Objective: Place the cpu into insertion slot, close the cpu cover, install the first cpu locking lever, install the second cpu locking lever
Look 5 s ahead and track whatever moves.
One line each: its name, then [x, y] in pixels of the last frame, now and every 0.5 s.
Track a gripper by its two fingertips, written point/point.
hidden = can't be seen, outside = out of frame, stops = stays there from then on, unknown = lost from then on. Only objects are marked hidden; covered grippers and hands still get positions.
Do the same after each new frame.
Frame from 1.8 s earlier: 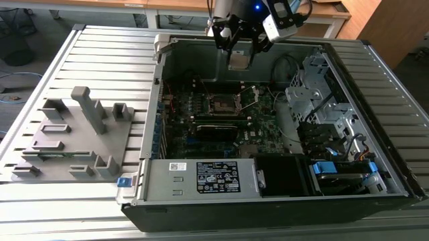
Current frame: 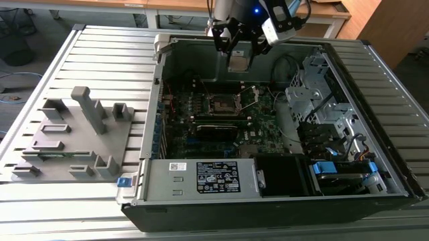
square silver CPU: [238, 64] [238, 64] [238, 64] [238, 65] [238, 65] [238, 65] [237, 66] [237, 68] [237, 70] [236, 72] [235, 74]
gripper: [248, 66]/[229, 66] [247, 67]/[229, 67] [247, 67]/[229, 67] [247, 68]/[229, 68] [247, 68]/[229, 68] [247, 68]/[229, 68] [247, 69]/[229, 69] [247, 70]/[229, 70] [246, 72]/[229, 72] [246, 74]/[229, 73] [244, 75]/[227, 75]

